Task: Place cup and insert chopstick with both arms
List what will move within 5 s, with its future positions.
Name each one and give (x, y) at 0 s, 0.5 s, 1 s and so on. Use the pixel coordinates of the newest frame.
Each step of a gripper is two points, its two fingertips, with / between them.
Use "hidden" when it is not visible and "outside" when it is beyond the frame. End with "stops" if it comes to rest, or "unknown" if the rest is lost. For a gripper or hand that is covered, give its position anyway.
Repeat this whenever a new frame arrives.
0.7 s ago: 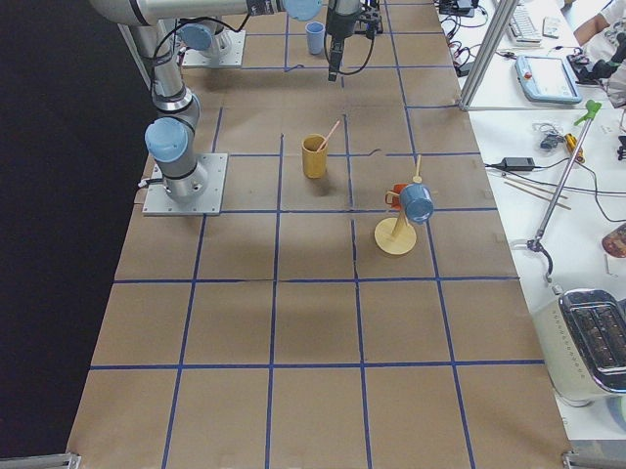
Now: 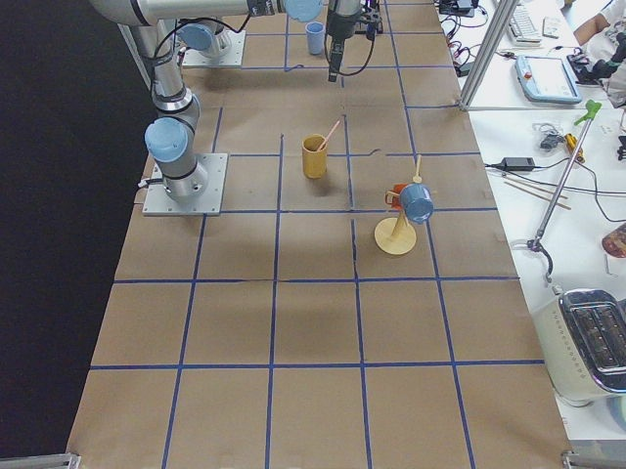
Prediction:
light blue cup: (315, 38) hidden hidden hidden hidden hidden hidden (343, 95) stops
pink chopstick: (325, 142) (325, 142) (325, 142) (325, 142) (325, 142) (325, 142) (326, 140) (328, 131) (332, 110) (333, 104) (334, 98)
black gripper: (332, 81)/(334, 77) (337, 98)/(339, 93) (342, 114)/(344, 109) (345, 126)/(346, 121) (342, 127)/(343, 122) (338, 128)/(339, 123) (339, 123)/(340, 120) (344, 110)/(345, 108) (348, 86)/(349, 84) (350, 80)/(351, 78) (352, 74)/(353, 72)

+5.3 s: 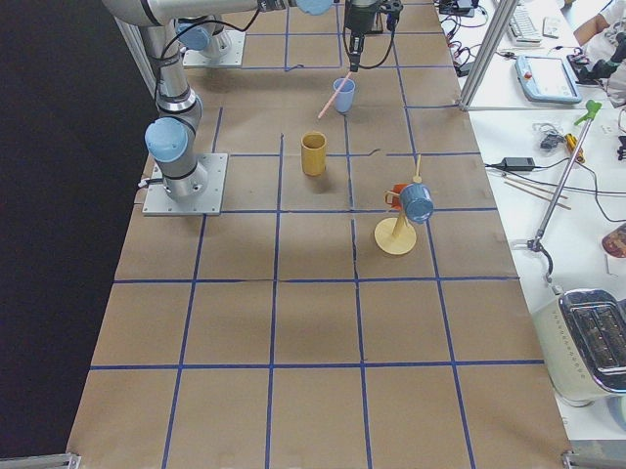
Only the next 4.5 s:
pink chopstick: (335, 95) (340, 83) (346, 70) (350, 64) (351, 70) (352, 77) (353, 82) stops
black gripper: (353, 71)/(354, 69) (356, 59)/(357, 58) (359, 48)/(361, 46) (361, 41)/(363, 40) (363, 48)/(365, 46) (365, 54)/(366, 53) (365, 61)/(366, 58) (360, 65)/(361, 62) (355, 69)/(356, 65) (348, 78)/(350, 73)

